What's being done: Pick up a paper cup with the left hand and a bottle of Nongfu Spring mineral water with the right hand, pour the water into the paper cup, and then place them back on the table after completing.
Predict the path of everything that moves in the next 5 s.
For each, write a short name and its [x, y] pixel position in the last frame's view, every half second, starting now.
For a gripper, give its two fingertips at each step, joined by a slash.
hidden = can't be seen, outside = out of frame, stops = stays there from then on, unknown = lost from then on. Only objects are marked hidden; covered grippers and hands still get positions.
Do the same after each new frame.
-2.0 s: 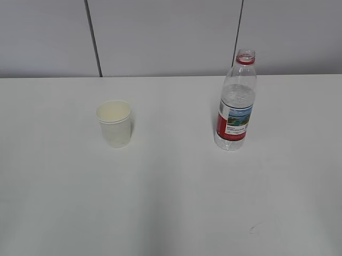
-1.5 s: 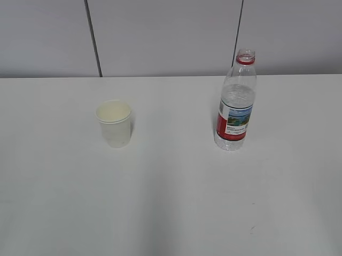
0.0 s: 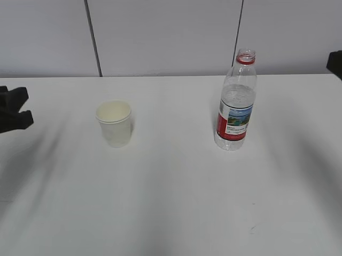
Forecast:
robot's left gripper: [10, 90]/[23, 91] [43, 112]/[55, 114] [64, 144]/[83, 151] [90, 133]/[112, 142] [114, 119]/[133, 127] [117, 122]/[130, 128] stops
robot's right gripper: [334, 60]/outside [315, 84]/outside [320, 65]/outside [323, 58]/outside [323, 56]/outside [325, 53]/outside [301, 70]/[335, 67] [265, 103]/[294, 96] [250, 117]/[275, 111] [234, 117]/[257, 112] [225, 111]/[246, 106]

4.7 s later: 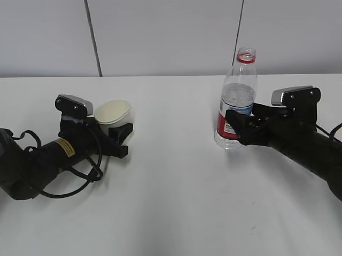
white paper cup: [114, 123] [114, 123] [114, 123] [114, 123] [114, 123] [114, 123] [120, 126] [133, 132] [139, 132] [144, 129] [156, 125]
water bottle with red label: [237, 102] [232, 96] [229, 94] [228, 94] [228, 94] [228, 91] [229, 90] [228, 90] [228, 91] [228, 88] [229, 76]
robot's left gripper: [117, 122]/[129, 127] [117, 122]/[129, 127] [117, 122]/[129, 127] [117, 122]/[129, 127] [117, 122]/[129, 127] [117, 122]/[129, 127] [123, 125]/[135, 131] [136, 130]/[147, 137] [142, 131]/[153, 139] [146, 127]/[157, 135] [162, 121]/[171, 129]
robot's right gripper: [230, 115]/[252, 109] [222, 108]/[243, 102] [216, 112]/[236, 105] [215, 112]/[236, 106] [213, 108]/[235, 101] [211, 102]/[232, 96] [213, 101]/[228, 96] [214, 102]/[228, 97] [214, 102]/[227, 97] [217, 99]/[231, 92] [219, 89]/[232, 79]

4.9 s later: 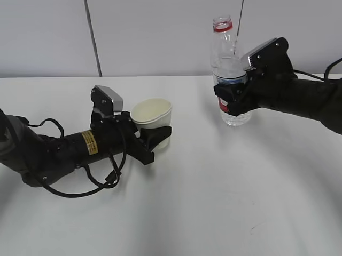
white paper cup: [153, 124] [168, 127] [168, 122] [169, 122] [173, 121] [173, 121] [173, 121] [173, 121] [174, 122] stops
water bottle with red label: [230, 75] [228, 80] [227, 83] [231, 77] [233, 75] [234, 71] [236, 67] stops
robot's left gripper: [158, 122]/[168, 130] [173, 127]/[182, 136] [173, 121]/[183, 130] [175, 121]/[185, 130] [178, 121]/[188, 130] [179, 120]/[189, 129] [179, 120]/[189, 129] [179, 120]/[189, 129] [180, 121]/[189, 131] stops
robot's right gripper: [219, 88]/[233, 78] [220, 95]/[232, 81] [222, 96]/[231, 80] [224, 86]/[232, 68] [226, 84]/[233, 65] [229, 82]/[234, 62] [230, 74]/[234, 54] [232, 73]/[235, 53] [232, 69]/[234, 49] stops

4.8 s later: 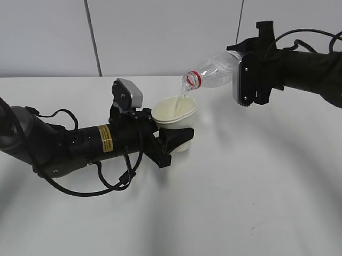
water bottle with red label: [236, 67] [236, 67] [236, 67] [236, 67] [236, 67] [236, 67] [236, 66] [237, 65] [244, 58] [254, 56] [260, 54]
robot's right gripper: [233, 69]/[233, 49] [233, 68]/[233, 49] [233, 68]/[233, 49] [233, 68]/[233, 48] [233, 68]/[233, 48] [233, 68]/[233, 48] [233, 68]/[233, 48] [233, 69]/[233, 49] [244, 63]/[252, 44] [252, 68]/[265, 53] [250, 68]/[267, 61]

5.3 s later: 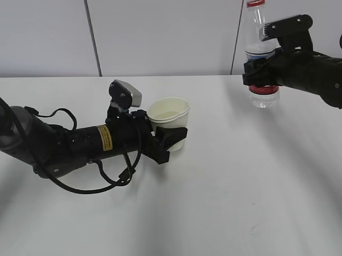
white paper cup: [169, 123] [144, 110] [121, 106] [102, 103] [96, 106] [95, 108] stops
water bottle with red label: [261, 53] [259, 59] [252, 56] [248, 54] [248, 54] [248, 54] [248, 54] [248, 54] [242, 63] [232, 82] [230, 87]
robot's left gripper: [173, 123]/[183, 131] [148, 110]/[159, 116] [122, 105]/[132, 111] [104, 101]/[116, 106] [98, 107]/[110, 111] [98, 109]/[110, 112] [96, 105]/[113, 109] [91, 109]/[109, 113] [77, 109]/[98, 114] stops
robot's right gripper: [250, 69]/[267, 63] [246, 72]/[263, 68] [239, 68]/[255, 65] [234, 66]/[250, 63] [233, 66]/[249, 63] [233, 66]/[249, 63] [233, 66]/[249, 63] [233, 66]/[249, 63] [227, 77]/[241, 73] [216, 92]/[230, 89] [216, 97]/[229, 94]

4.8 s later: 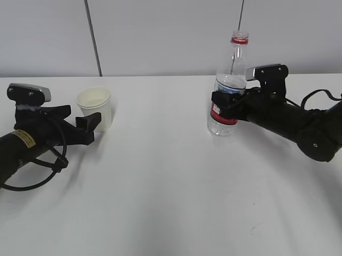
robot's left gripper: [75, 111]/[96, 116] [77, 110]/[97, 116] [77, 109]/[97, 114] [78, 109]/[98, 115] [78, 109]/[99, 115] [79, 108]/[99, 113] [70, 106]/[92, 112] [47, 93]/[72, 97] [19, 53]/[46, 54] outside/[20, 48] outside/[4, 90]
robot's right gripper: [216, 96]/[229, 93] [216, 97]/[229, 94] [216, 97]/[229, 94] [211, 104]/[231, 97] [214, 110]/[235, 104] [223, 113]/[246, 107] [236, 100]/[261, 93] [258, 79]/[285, 72] [290, 32]/[323, 30] [315, 12]/outside [326, 58]/outside

